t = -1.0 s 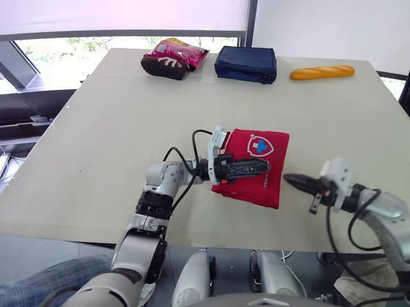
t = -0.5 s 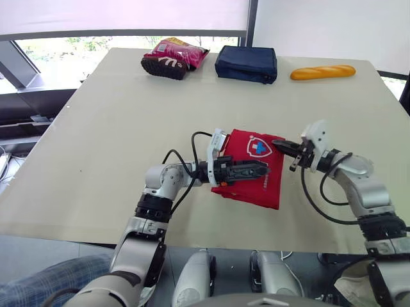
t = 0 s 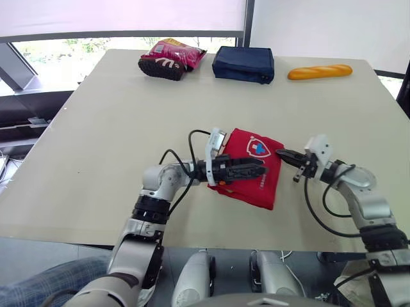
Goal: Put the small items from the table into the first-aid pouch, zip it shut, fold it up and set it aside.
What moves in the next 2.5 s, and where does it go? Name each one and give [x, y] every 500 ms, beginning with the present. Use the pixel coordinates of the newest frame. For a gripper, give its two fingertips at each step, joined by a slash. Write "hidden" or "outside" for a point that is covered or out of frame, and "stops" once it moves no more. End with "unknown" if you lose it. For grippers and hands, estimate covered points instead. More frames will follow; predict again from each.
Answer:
red first-aid pouch: [248, 168] [248, 167] [242, 165] [266, 154] [334, 127] [347, 123]
left gripper: [264, 162]/[266, 170] [188, 128]/[197, 150] [189, 136]/[191, 166] [191, 134]/[191, 170] [197, 118]/[198, 154] [191, 117]/[197, 147]
right gripper: [276, 150]/[275, 152] [303, 164]/[290, 180] [277, 164]/[270, 172] [285, 155]/[282, 157] [344, 132]/[341, 133] [352, 141]/[343, 140]

